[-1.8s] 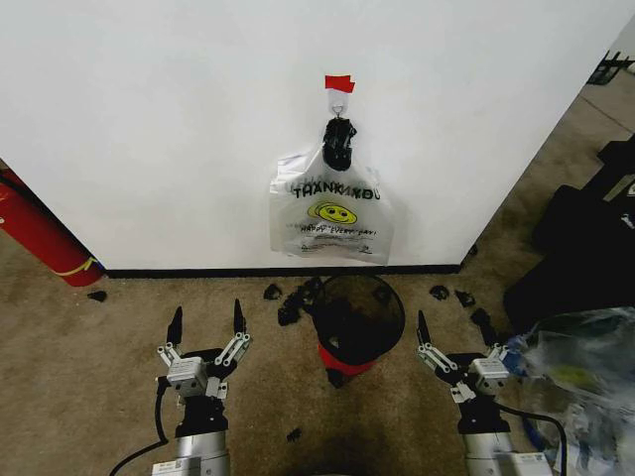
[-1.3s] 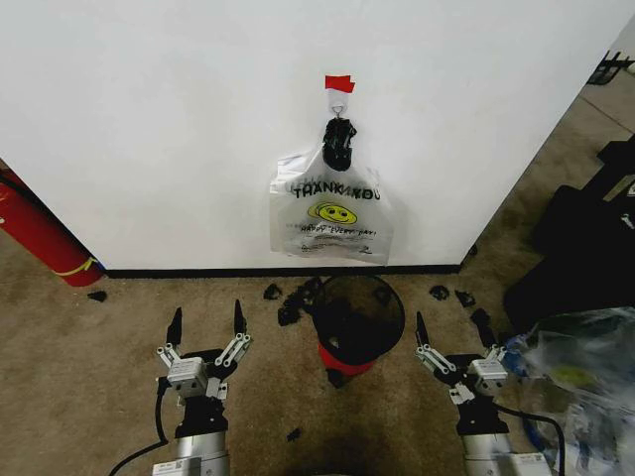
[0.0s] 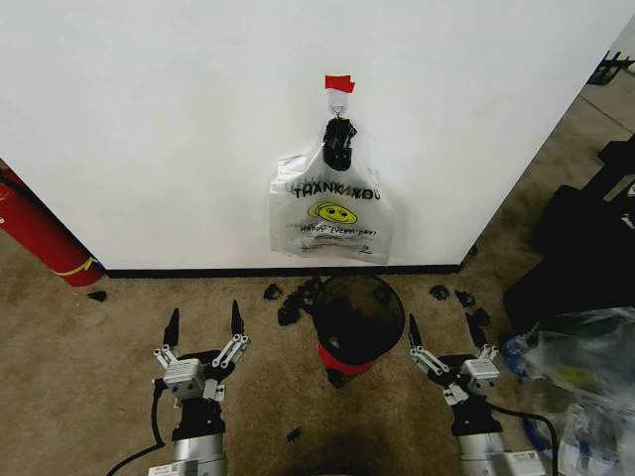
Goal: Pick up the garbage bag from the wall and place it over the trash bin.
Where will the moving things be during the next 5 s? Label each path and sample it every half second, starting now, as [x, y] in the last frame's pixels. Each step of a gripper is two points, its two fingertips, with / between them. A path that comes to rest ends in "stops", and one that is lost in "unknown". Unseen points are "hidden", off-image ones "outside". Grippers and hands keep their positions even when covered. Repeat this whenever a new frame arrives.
robot's left gripper: [178, 311]/[233, 302] [181, 312]/[235, 303] [180, 310]/[235, 302] [171, 309]/[218, 303] [192, 312]/[239, 311] [183, 311]/[232, 303] [178, 315]/[228, 306] [168, 314]/[220, 304] [163, 312]/[217, 300] [156, 311]/[211, 298] [161, 309]/[215, 297]
robot's right gripper: [462, 316]/[414, 318] [462, 315]/[414, 318] [461, 317]/[414, 320] [466, 323]/[420, 321] [445, 272]/[408, 274] [359, 202]/[332, 205] [346, 178]/[321, 179] [335, 162]/[311, 163] [337, 162]/[327, 162] [342, 162]/[342, 162] [344, 196]/[344, 196]

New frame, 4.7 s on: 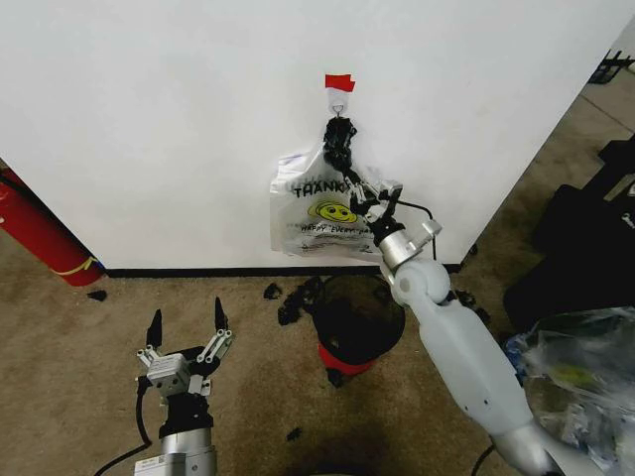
clear smiley plastic bag with blue tape: [332, 205] [332, 202] [347, 203] [355, 208] [357, 219] [368, 230] [376, 237] [378, 243] [374, 243] [364, 232] [356, 224]
robot's left gripper: [160, 311]/[215, 299] [162, 308]/[217, 297] [169, 309]/[223, 300] [175, 309]/[228, 300] [177, 305]/[231, 297] [183, 307]/[237, 300] [186, 307]/[239, 300] [192, 309]/[244, 303] [208, 319]/[258, 312] [220, 288]/[266, 282] [289, 256]/[335, 271]
robot's right gripper: [343, 167]/[343, 167] [342, 209]/[342, 209] [352, 231]/[351, 231] [367, 256]/[367, 256] [385, 281]/[385, 281] [395, 310]/[395, 311] [410, 336]/[410, 336] [423, 353]/[422, 353] [412, 367]/[412, 367] [391, 298]/[391, 298] [381, 286]/[381, 286]

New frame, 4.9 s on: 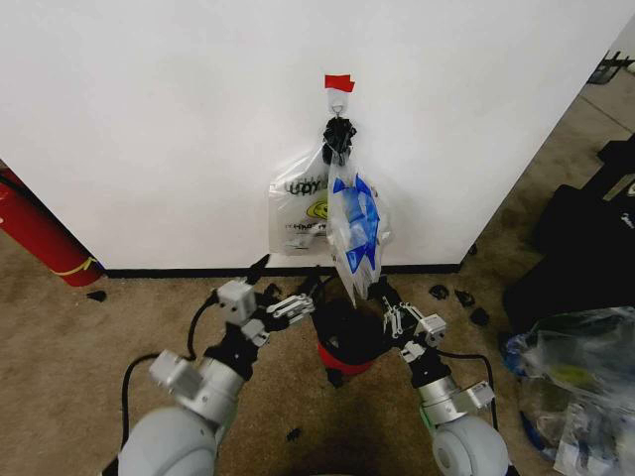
robot's left gripper: [279, 257]/[325, 269] [350, 235]/[390, 258] [358, 226]/[392, 253] [364, 223]/[398, 250] [347, 235]/[376, 258] [348, 234]/[360, 243] [357, 229]/[357, 229] [362, 241]/[362, 241] [354, 245]/[354, 245] [362, 248]/[363, 248] [360, 248]/[360, 248]
robot's right gripper: [382, 284]/[381, 284] [395, 290]/[394, 290] [408, 288]/[408, 288] [414, 294]/[413, 294] [419, 292]/[419, 292] [420, 291]/[420, 291] [421, 290]/[421, 290] [432, 305]/[418, 309] [446, 257]/[416, 268] [413, 236]/[389, 241] [379, 237]/[362, 241]

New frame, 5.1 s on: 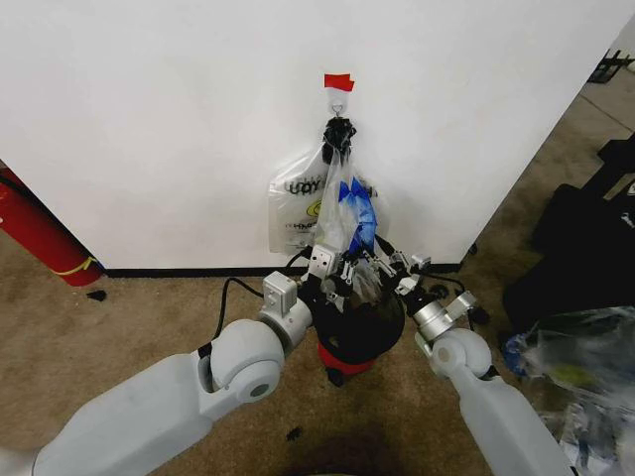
clear smiley plastic bag with blue tape: [346, 230] [348, 230] [354, 233] [359, 247] [361, 261] [359, 265] [346, 271] [344, 289] [356, 306] [361, 309] [365, 316]
robot's left gripper: [359, 249]/[360, 249] [358, 250]/[358, 250] [328, 242]/[329, 242] [315, 256]/[315, 256] [313, 271]/[314, 271] [318, 275]/[318, 275] [303, 275]/[303, 275] [305, 292]/[305, 292] [315, 323]/[315, 323] [313, 330]/[314, 330] [314, 345]/[314, 345]
robot's right gripper: [375, 239]/[361, 242] [367, 239]/[366, 239] [391, 240]/[391, 240] [412, 268]/[412, 268] [421, 274]/[421, 274] [410, 267]/[410, 267] [383, 274]/[383, 274] [381, 292]/[381, 292] [403, 309]/[403, 309] [414, 317]/[414, 316] [418, 323]/[418, 323]

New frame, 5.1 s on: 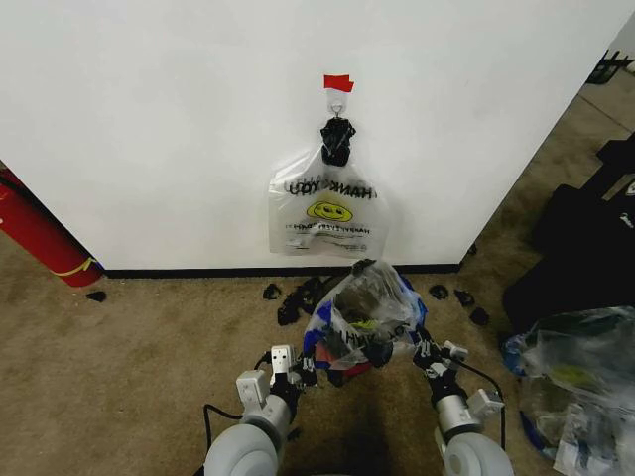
clear smiley plastic bag with blue tape: [366, 317] [368, 326] [364, 324] [364, 329] stops
robot's left gripper: [314, 350]/[314, 350] [314, 356]/[314, 356] [310, 355]/[311, 355] [293, 365]/[313, 367] [276, 340]/[318, 346] [280, 300]/[318, 307] [282, 294]/[317, 302] [290, 293]/[321, 304] [298, 298]/[327, 312] [305, 289]/[332, 297] [322, 288]/[336, 292]
robot's right gripper: [417, 325]/[416, 325] [414, 326]/[414, 326] [408, 321]/[408, 321] [431, 330]/[414, 329] [475, 329]/[430, 327] [501, 351]/[449, 347] [515, 360]/[459, 352] [510, 362]/[453, 355] stops

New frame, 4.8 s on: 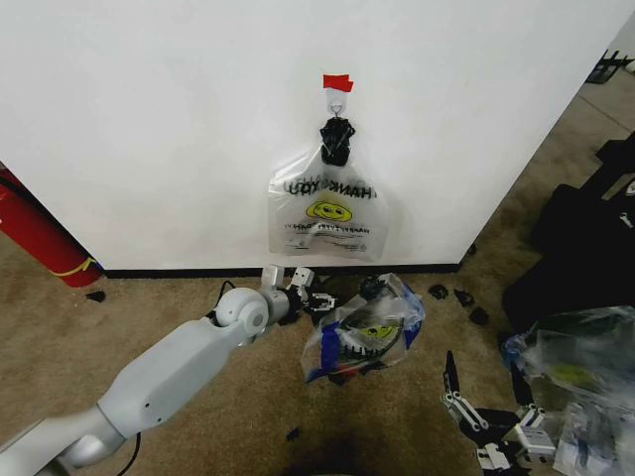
clear smiley plastic bag with blue tape: [364, 330] [365, 328] [351, 310] [344, 314] [346, 323] stops
black mesh trash bin with red base: [356, 324] [357, 323] [342, 307] [326, 310] [329, 321] stops
robot's left gripper: [320, 290]/[339, 296] [327, 288]/[331, 289] [307, 278]/[308, 278] [283, 295]/[284, 294] [289, 311]/[290, 310] [279, 316]/[290, 311] [247, 308]/[276, 296] [256, 283]/[297, 291] [253, 287]/[294, 294] stops
robot's right gripper: [508, 363]/[454, 356] [506, 361]/[452, 355] [499, 357]/[447, 351] [488, 345]/[438, 341] [485, 342]/[436, 338] [478, 335]/[430, 332] [472, 328]/[427, 323] [407, 303]/[373, 299] [380, 309]/[346, 300] [379, 319]/[348, 308] [370, 323]/[354, 317]

